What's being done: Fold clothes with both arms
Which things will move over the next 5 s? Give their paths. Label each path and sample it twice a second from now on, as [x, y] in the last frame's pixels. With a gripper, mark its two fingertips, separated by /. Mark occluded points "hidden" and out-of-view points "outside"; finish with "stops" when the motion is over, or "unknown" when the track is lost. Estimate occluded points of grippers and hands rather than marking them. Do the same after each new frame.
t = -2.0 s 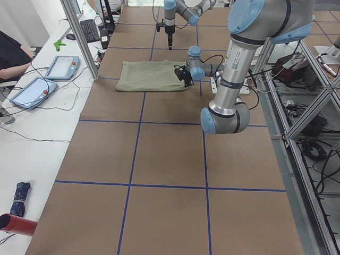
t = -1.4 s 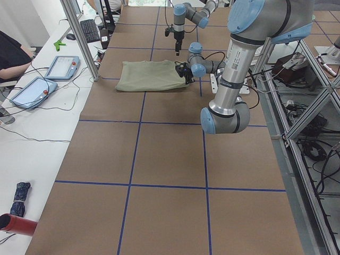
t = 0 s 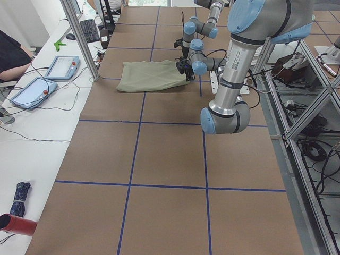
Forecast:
olive green shirt: [153, 75] [153, 75] [153, 75] [153, 75] [153, 75] [153, 75] [153, 75] [154, 75] [154, 75] [160, 77] [165, 79]
robot's left gripper: [188, 81]/[187, 80] [188, 80]/[187, 80] [188, 80]/[187, 80] [188, 80]/[187, 80] [188, 80]/[187, 80] [188, 80]/[187, 80] [188, 80]/[187, 80] [188, 81]/[187, 80] [188, 80]/[187, 80] [195, 80]/[194, 79] [206, 77]/[206, 76]
robot's right gripper: [183, 68]/[189, 62] [183, 68]/[189, 63] [184, 68]/[188, 65] [184, 68]/[188, 65] [185, 69]/[190, 63] [186, 70]/[191, 64] [186, 70]/[191, 65] [187, 69]/[188, 68] [186, 68]/[186, 68] [189, 65]/[190, 65] [199, 60]/[199, 60]

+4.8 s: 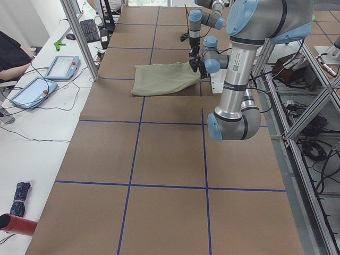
olive green shirt: [165, 79] [165, 79] [165, 80] [161, 81] [158, 81] [156, 81] stops
robot's left gripper: [204, 78]/[203, 78] [202, 75]/[202, 74] [179, 74]/[179, 73] [161, 78]/[161, 78] [151, 80]/[151, 80] [140, 84]/[138, 79] [125, 92]/[121, 82] [126, 96]/[125, 86] [124, 102]/[124, 91] [124, 104]/[123, 93] [124, 105]/[124, 94]
robot's right gripper: [196, 61]/[196, 61] [195, 60]/[196, 59] [179, 59]/[179, 59] [161, 62]/[161, 62] [150, 65]/[150, 65] [147, 66]/[148, 65] [142, 66]/[149, 62] [148, 68]/[153, 63] [165, 74]/[168, 68] [174, 76]/[175, 68] [175, 77]/[174, 70]

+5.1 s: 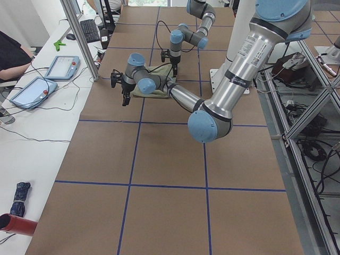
robot's left gripper: [124, 106]/[124, 95] [124, 106]/[124, 95] [124, 106]/[124, 95] [124, 105]/[124, 94] [124, 104]/[123, 93] [124, 103]/[123, 92] [123, 102]/[123, 91] [123, 100]/[123, 89] [130, 89]/[128, 78] [137, 85]/[134, 75] [139, 85]/[137, 78]
robot's right gripper: [175, 77]/[174, 71] [177, 78]/[176, 75] [177, 77]/[177, 74] [178, 74]/[178, 73] [170, 68]/[170, 68] [154, 66]/[154, 65] [145, 64]/[145, 64] [145, 64]/[145, 62] [141, 60]/[143, 55] [139, 54]/[141, 48] [139, 52]/[141, 46]

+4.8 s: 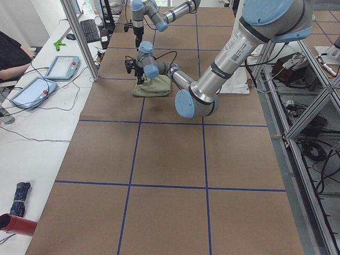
robot's left gripper: [139, 85]/[136, 76] [139, 85]/[137, 79] [140, 85]/[138, 80] [141, 83]/[140, 83] [138, 85]/[138, 84] [131, 87]/[131, 87] [125, 88]/[125, 87] [120, 97]/[122, 88] [123, 112]/[127, 101] [127, 140]/[136, 127] [139, 175]/[150, 159]
robot's right gripper: [139, 52]/[141, 46] [140, 52]/[141, 46] [140, 52]/[141, 46] [140, 52]/[141, 46] [140, 52]/[141, 46] [140, 52]/[141, 46] [139, 51]/[141, 45] [141, 44]/[143, 38] [149, 30]/[150, 26] [160, 18]/[159, 13] [168, 9]/[166, 5]

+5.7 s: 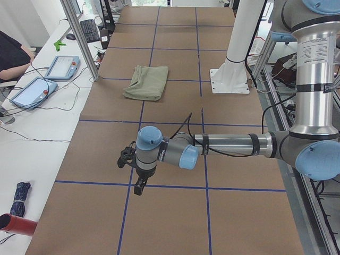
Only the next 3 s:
robot's left gripper: [140, 192]/[148, 175] [141, 191]/[148, 173] [144, 186]/[151, 168] [144, 186]/[150, 168] stops

